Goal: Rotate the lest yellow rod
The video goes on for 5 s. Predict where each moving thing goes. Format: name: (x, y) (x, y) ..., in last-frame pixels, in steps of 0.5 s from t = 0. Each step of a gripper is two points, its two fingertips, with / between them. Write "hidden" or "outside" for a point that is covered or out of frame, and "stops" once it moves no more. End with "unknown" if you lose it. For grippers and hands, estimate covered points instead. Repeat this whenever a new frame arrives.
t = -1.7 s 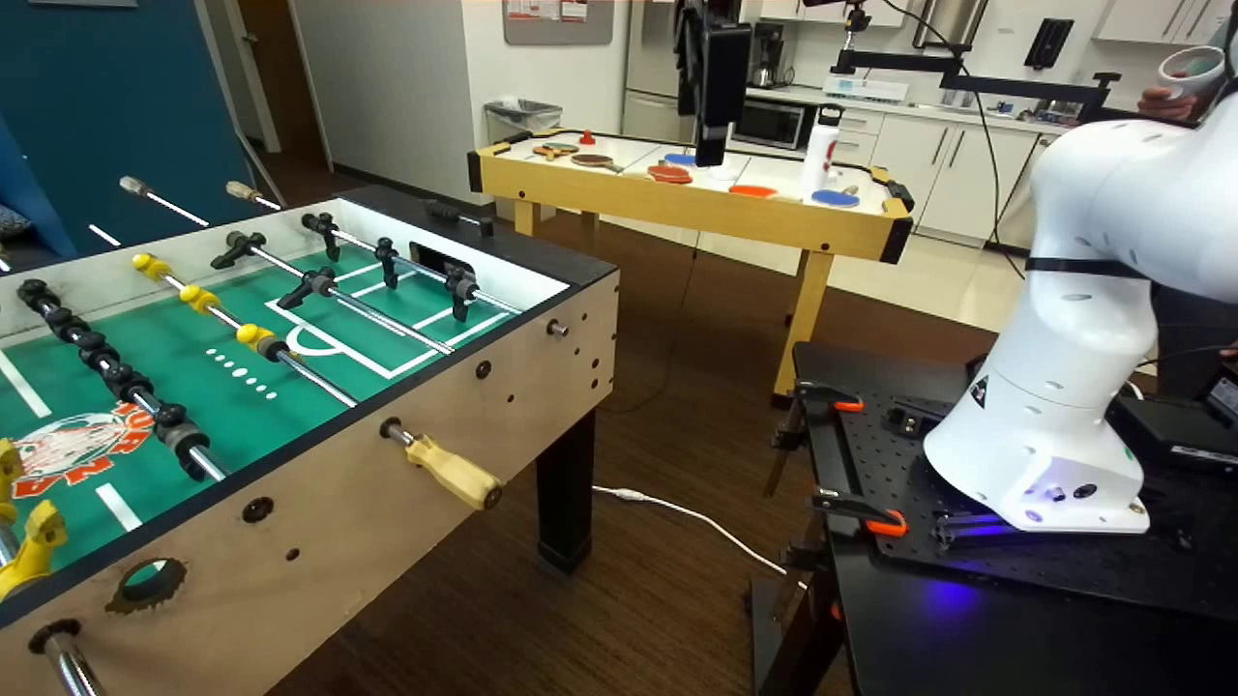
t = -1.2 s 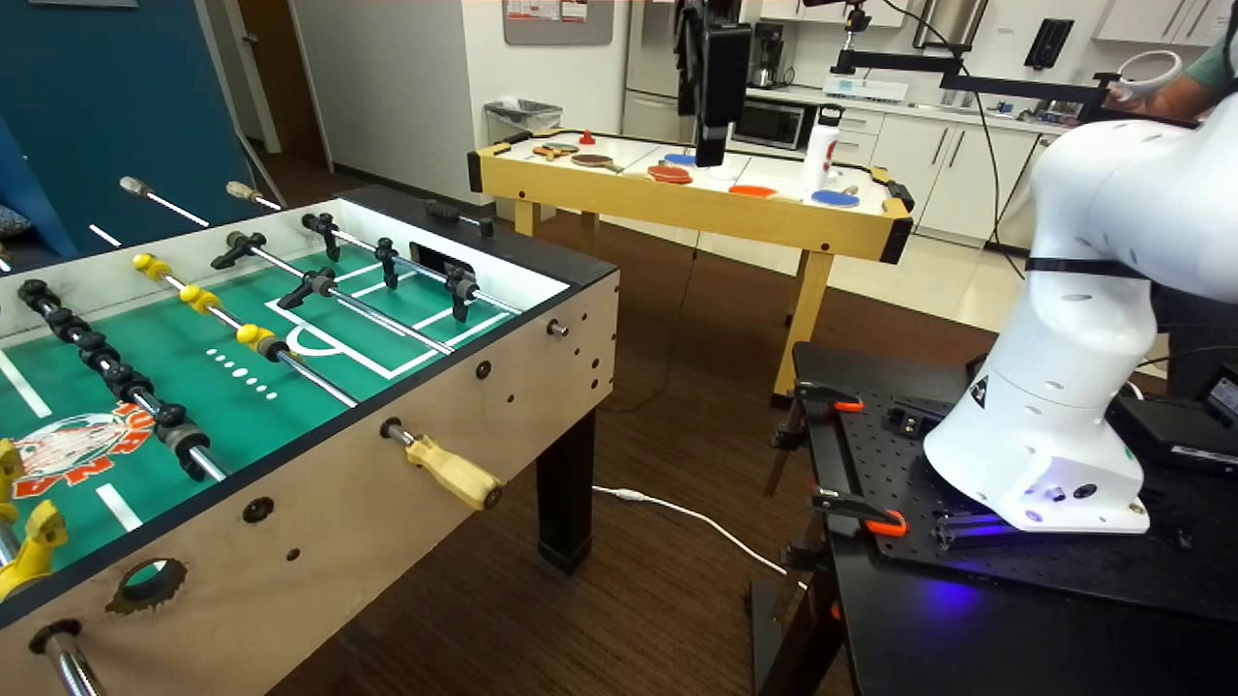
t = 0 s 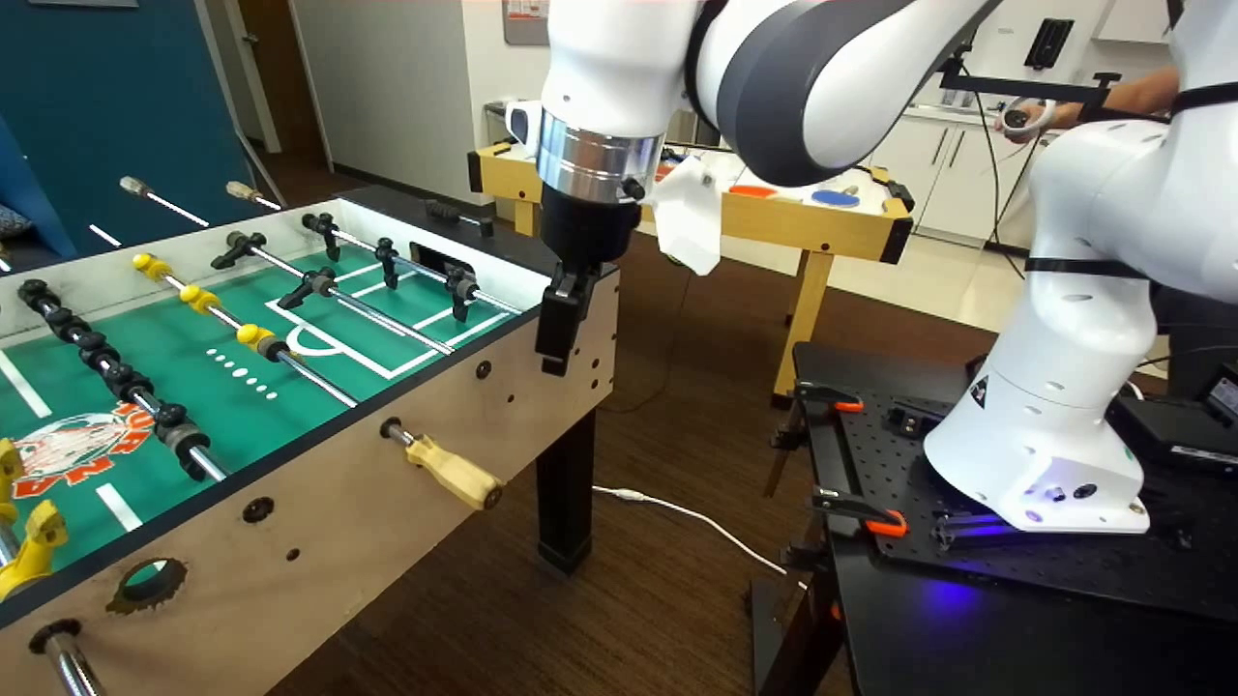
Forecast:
gripper: (572, 311)/(552, 368) (593, 338)/(588, 411) (581, 407)/(597, 493) (540, 439)/(576, 510) (511, 446)/(551, 505) (500, 446)/(540, 503) (515, 471)/(543, 520) (518, 481)/(543, 529) (497, 504)/(519, 548) (507, 477)/(520, 523) (494, 464)/(507, 511)

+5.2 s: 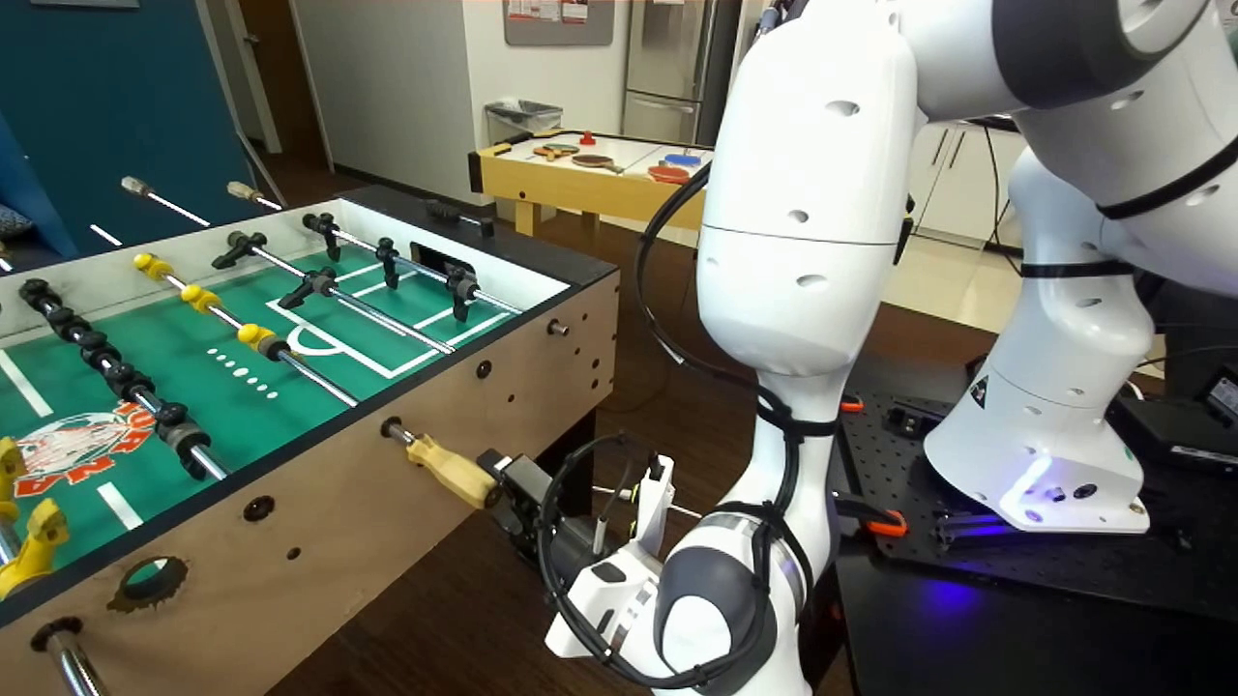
gripper: (485, 461)/(498, 509) (470, 459)/(480, 499) (470, 474)/(476, 495) (468, 477)/(481, 492) (465, 483)/(486, 487) (462, 488)/(488, 480) (461, 493)/(488, 474) (462, 497)/(486, 469) (465, 498)/(484, 468) (468, 498)/(484, 468) (475, 497)/(480, 469)

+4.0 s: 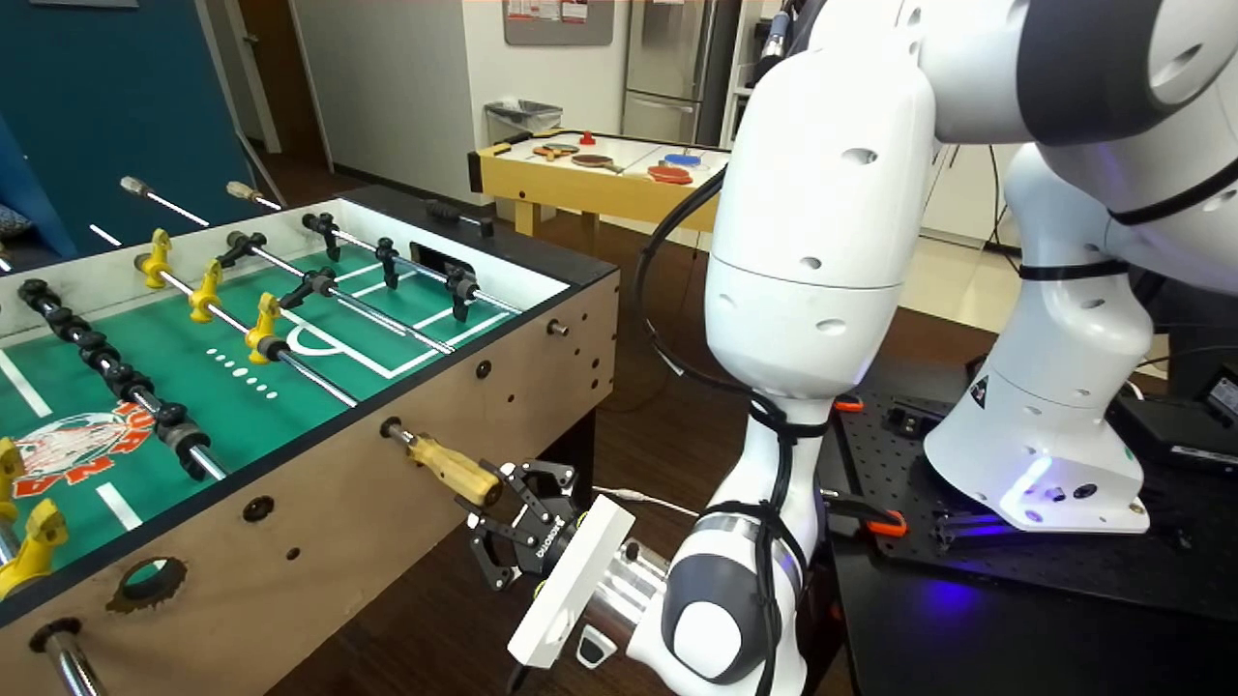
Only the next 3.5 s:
gripper: (465, 498)/(484, 468) (468, 498)/(484, 468) (475, 497)/(480, 469) (481, 493)/(476, 472) (489, 487)/(474, 475) (500, 482)/(476, 473) (527, 529)/(481, 498) (517, 509)/(483, 443)

